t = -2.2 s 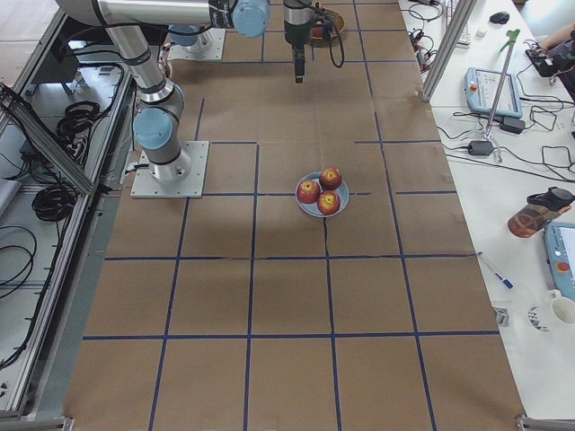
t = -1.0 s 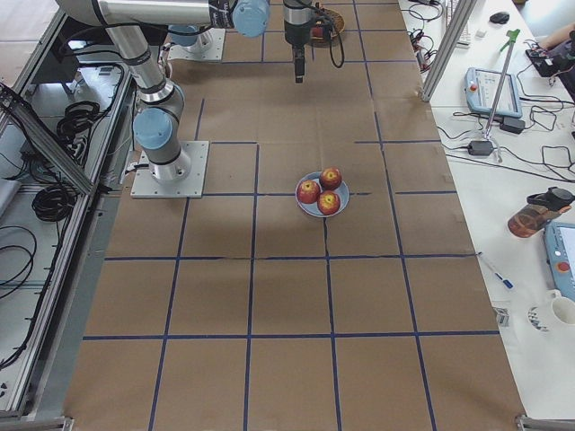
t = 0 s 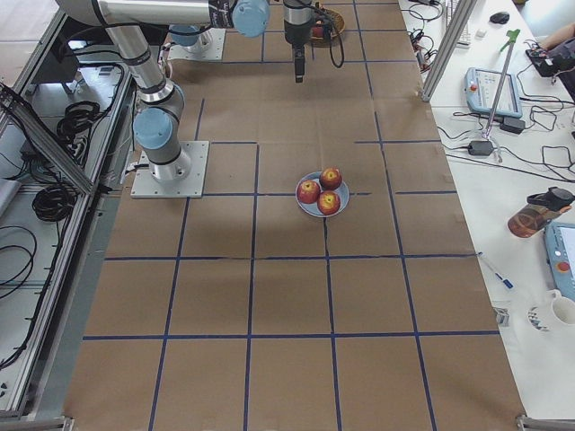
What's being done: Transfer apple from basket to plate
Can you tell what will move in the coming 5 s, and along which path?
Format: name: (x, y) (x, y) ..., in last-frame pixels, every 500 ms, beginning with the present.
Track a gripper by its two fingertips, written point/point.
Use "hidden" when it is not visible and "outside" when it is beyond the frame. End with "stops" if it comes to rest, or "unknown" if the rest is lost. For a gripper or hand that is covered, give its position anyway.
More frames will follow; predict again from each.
red-yellow apple: (316, 31) (316, 31) (316, 31) (316, 31) hidden hidden hidden hidden hidden hidden (313, 63)
robot's left gripper: outside/(278, 3) outside/(293, 6) (319, 6)/(308, 14) (329, 14)/(317, 22) (331, 21)/(319, 28) (329, 26)/(317, 33) (327, 28)/(317, 34) (326, 28)/(320, 33) (329, 20)/(323, 25) (326, 25)/(322, 31) (317, 52)/(317, 59)

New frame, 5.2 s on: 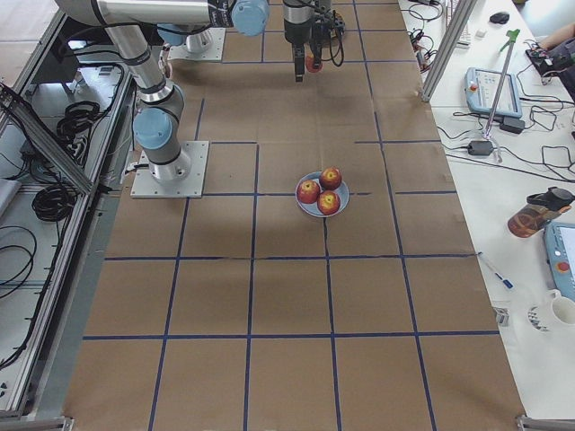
red-yellow apple: (313, 63) (314, 74) (316, 86) (317, 92) stops
robot's left gripper: (316, 66)/(317, 73) (319, 82)/(319, 90) (320, 89)/(320, 97) (320, 88)/(320, 98) (321, 79)/(321, 92) (321, 46)/(320, 57) (308, 0)/(305, 11) outside stops
robot's right gripper: (298, 63)/(299, 81) (298, 63)/(299, 81) (298, 63)/(299, 81) (298, 63)/(299, 81) (298, 63)/(299, 81) (298, 63)/(299, 81) (307, 63)/(306, 81) (315, 59)/(313, 75) (318, 65)/(316, 80) (322, 79)/(320, 94) (316, 89)/(315, 103)

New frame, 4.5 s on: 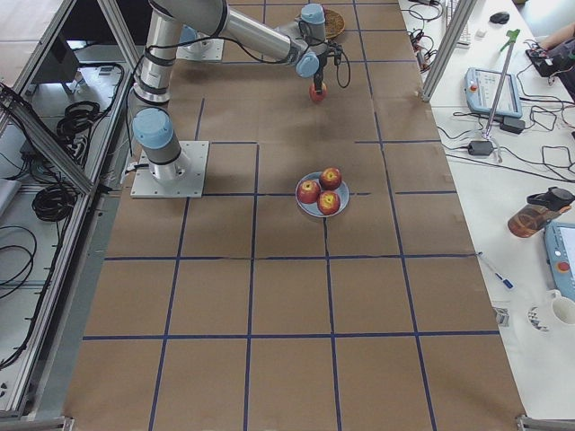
red-yellow apple: (317, 92) (318, 91) (320, 89) (328, 79) (333, 89) (331, 125) (329, 164) (327, 172) (324, 179) stops
robot's right gripper: (322, 80)/(320, 95) (316, 89)/(314, 103) (318, 91)/(317, 101) (326, 83)/(324, 92) (329, 103)/(329, 112) (321, 146)/(322, 158) (324, 170)/(325, 182) (320, 177)/(322, 189) (318, 179)/(319, 191) (318, 179)/(320, 193) (326, 164)/(328, 185)

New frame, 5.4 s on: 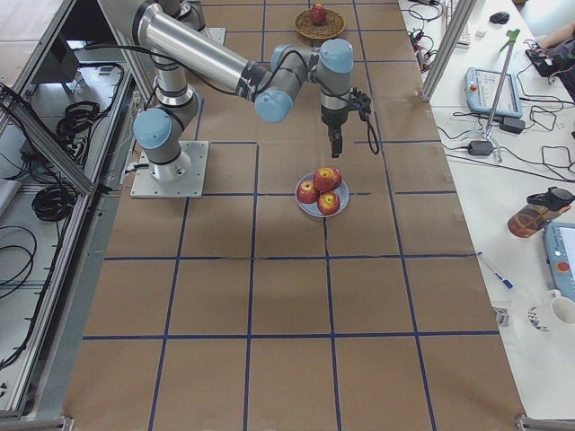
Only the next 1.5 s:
robot's right gripper: (332, 138)/(335, 159) (320, 90)/(321, 109) (312, 71)/(313, 89) (310, 66)/(312, 84)

